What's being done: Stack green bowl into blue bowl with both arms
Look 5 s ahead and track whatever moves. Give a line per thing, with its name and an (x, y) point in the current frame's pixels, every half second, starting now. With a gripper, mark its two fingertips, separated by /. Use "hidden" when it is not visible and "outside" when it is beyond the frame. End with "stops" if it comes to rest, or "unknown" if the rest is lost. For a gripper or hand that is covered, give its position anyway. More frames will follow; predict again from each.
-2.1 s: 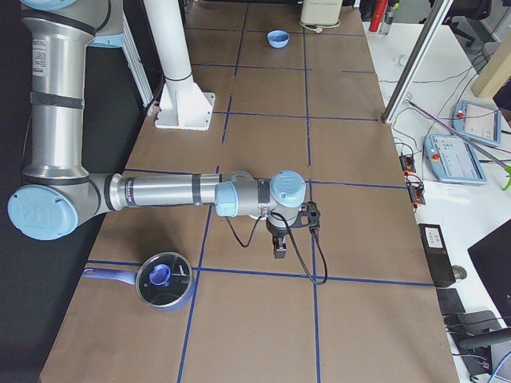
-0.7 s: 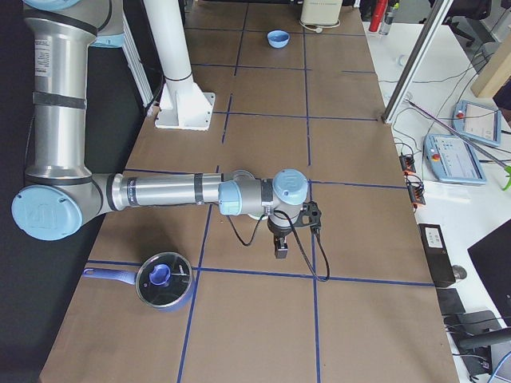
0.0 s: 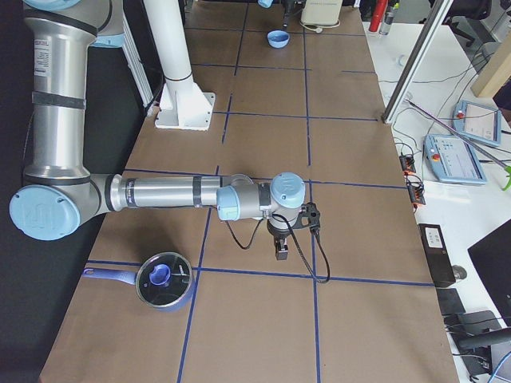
blue bowl: (278, 38) (281, 41) (284, 43) (281, 62) (277, 85) (272, 107) stops
robot's left gripper: (285, 25)/(284, 32) (281, 36)/(280, 42) (282, 43)/(282, 44) (289, 59)/(290, 60) (279, 94)/(279, 94) (271, 106)/(271, 106) (270, 107)/(270, 107) (279, 94)/(282, 97) (283, 86)/(288, 89) (286, 84)/(291, 87) (294, 77)/(299, 79)
robot's right gripper: (275, 229)/(279, 255) (275, 229)/(279, 255) (274, 225)/(278, 250) (274, 222)/(278, 248) (274, 220)/(278, 246) (273, 220)/(278, 245) (273, 219)/(278, 244) (273, 212)/(278, 236) (266, 205)/(267, 227) (259, 209)/(259, 228) (259, 212)/(259, 216)

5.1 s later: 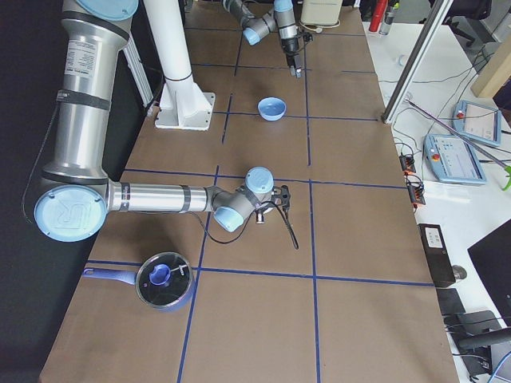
green bowl: (258, 207) hidden hidden (267, 95) (270, 101) (272, 106) hidden hidden hidden (271, 107) (271, 107)
robot's left gripper: (298, 73)/(303, 75) (309, 60)/(315, 60) (310, 59)/(317, 57) (310, 59)/(316, 58) (309, 59)/(316, 58) (308, 60)/(315, 59) (308, 61)/(314, 60) (303, 55)/(307, 56) (304, 22)/(303, 25) outside outside
robot's right gripper: (259, 205)/(260, 207) (259, 134)/(259, 135) (259, 107)/(258, 108) (264, 108)/(264, 108) (268, 110)/(267, 110) (272, 110)/(268, 117) (271, 103)/(262, 119) (285, 129)/(277, 148) (296, 175)/(294, 200) (291, 212)/(294, 239) (282, 223)/(290, 250)

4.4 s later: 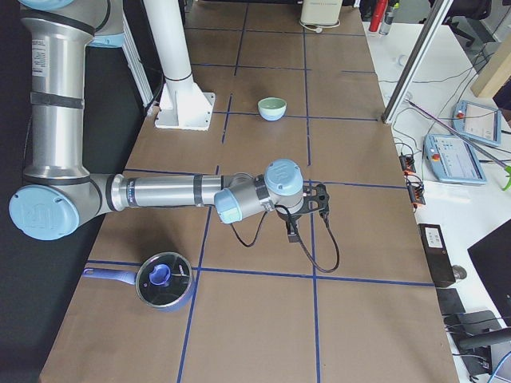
robot's left gripper: outside/(304, 2) outside outside outside outside outside outside outside stops
robot's right gripper: (293, 205)/(295, 232) (283, 223)/(290, 251) (272, 232)/(278, 260) (269, 235)/(275, 263) (270, 234)/(276, 262) (273, 227)/(276, 255) (275, 219)/(279, 245) (276, 216)/(279, 242) stops

